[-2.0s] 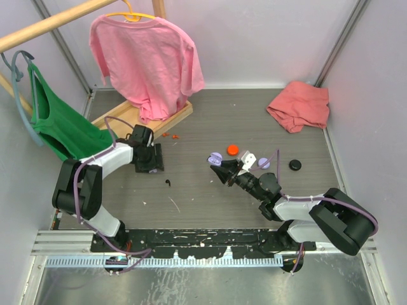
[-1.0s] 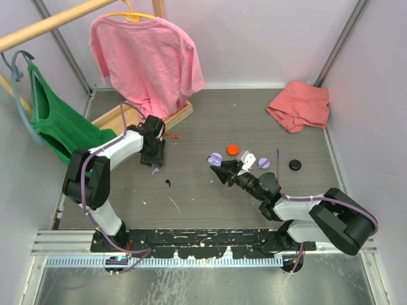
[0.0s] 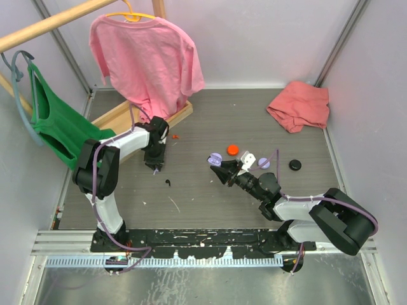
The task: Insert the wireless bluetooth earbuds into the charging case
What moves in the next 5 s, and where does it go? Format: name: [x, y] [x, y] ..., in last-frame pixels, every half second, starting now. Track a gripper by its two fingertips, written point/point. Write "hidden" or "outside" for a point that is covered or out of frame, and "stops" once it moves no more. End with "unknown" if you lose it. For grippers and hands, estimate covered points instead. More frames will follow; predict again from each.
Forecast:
purple earbud: [155, 171] [155, 171] hidden hidden [209, 156] [214, 158] [216, 159] stops
robot's left gripper: [155, 169]/[159, 170] [156, 170]/[160, 170] [166, 160]/[169, 160] [184, 153]/[187, 154] [202, 153]/[205, 155] [211, 154]/[214, 155] [213, 155]/[215, 157] [212, 157]/[214, 159] [211, 158]/[214, 161] [207, 158]/[215, 164] [200, 157]/[212, 164]

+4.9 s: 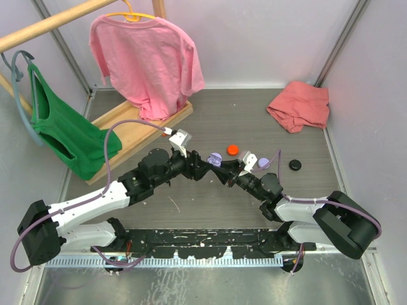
purple charging case: [215, 159] [215, 159] [215, 159] [213, 160] [210, 161] [204, 163] [202, 166] [200, 169] [201, 172] [220, 166] [249, 168]
robot's left gripper: [201, 157]/[212, 164] [201, 156]/[213, 162] [197, 155]/[210, 160] [191, 153]/[204, 157] [190, 155]/[203, 161] [198, 160]/[208, 162] [205, 161]/[210, 161] [203, 159]/[208, 160] [190, 158]/[199, 160] [145, 155]/[167, 161] [125, 156]/[150, 162]
robot's right gripper: [211, 165]/[215, 161] [211, 165]/[215, 161] [211, 165]/[215, 161] [211, 166]/[214, 161] [206, 168]/[209, 163] [200, 170]/[202, 164] [198, 170]/[200, 165] [197, 173]/[199, 167] [198, 177]/[200, 172] [216, 170]/[220, 168] [247, 171]/[251, 172]

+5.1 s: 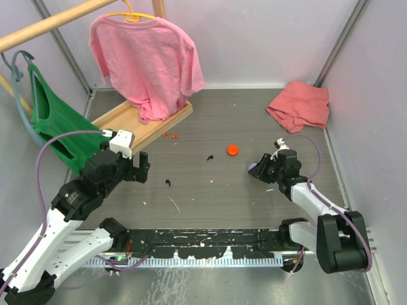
orange charging case: [233, 150] [233, 150] [233, 150] [233, 150] [233, 150] hidden hidden [221, 153] [205, 164] [198, 166] [196, 168]
robot's left gripper: [124, 156]/[149, 163] [123, 158]/[148, 165] [122, 158]/[147, 164] [119, 158]/[144, 162] [119, 159]/[144, 162] [120, 159]/[144, 162] [126, 159]/[150, 163] [145, 159]/[166, 160] [166, 163]/[180, 160] [180, 163]/[189, 160] [189, 164]/[195, 162]
robot's right gripper: [250, 172]/[254, 174] [252, 173]/[259, 177] [257, 173]/[270, 180] [240, 162]/[256, 164] [229, 154]/[245, 154] [227, 150]/[240, 151] [227, 155]/[238, 155] [215, 154]/[227, 150] [200, 169]/[209, 159] [193, 172]/[200, 159] [191, 174]/[198, 161]

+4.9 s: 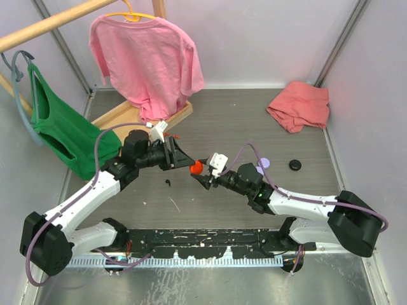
robot's left gripper: [187, 163]/[194, 162] [192, 165]/[197, 164] [194, 164]/[196, 164] [194, 165]/[197, 165] [190, 163]/[192, 164] [190, 163]/[192, 166] [193, 164]/[194, 168] [198, 165]/[199, 169] [197, 164]/[198, 169] [192, 161]/[197, 173] [195, 160]/[200, 169]
robot's right gripper: [192, 174]/[198, 161] [191, 174]/[198, 161] [191, 173]/[198, 161] [191, 173]/[198, 160] [192, 176]/[203, 156] [200, 177]/[205, 159] [197, 179]/[197, 166] [196, 176]/[196, 170] stops

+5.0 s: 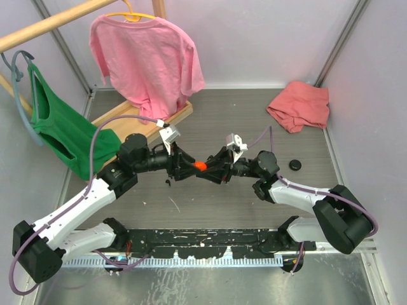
orange charging case: [200, 167] [201, 166] [201, 165] [204, 162] [213, 157] [215, 156] [214, 156] [213, 157] stops
robot's left gripper: [195, 160]/[200, 169] [193, 158]/[199, 167] [189, 152]/[198, 161] [179, 148]/[194, 154] [167, 142]/[186, 143] [168, 138]/[183, 138] [169, 137]/[179, 136] [168, 137]/[177, 136] [168, 137]/[178, 135] [172, 131]/[181, 130] [177, 133]/[182, 133]
robot's right gripper: [196, 174]/[196, 168] [197, 174]/[197, 169] [198, 177]/[197, 171] [201, 170]/[203, 165] [211, 163]/[214, 159] [211, 162]/[215, 158] [211, 163]/[215, 159] [209, 164]/[213, 159] stops

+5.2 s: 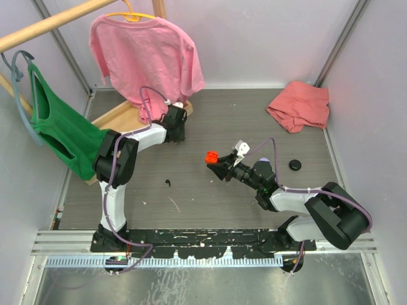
orange earbud: hidden hidden [172, 139] [172, 140] [172, 140] [171, 143] [172, 154] [175, 163] stops
robot's left gripper: [176, 137]/[181, 137] [174, 133]/[182, 133] [169, 136]/[177, 136] [170, 137]/[178, 137] [170, 138]/[176, 138] [171, 138]/[174, 139] [171, 151]/[174, 151] [173, 163]/[178, 164] [173, 158]/[181, 161] [173, 161]/[181, 163] [173, 163]/[180, 165]

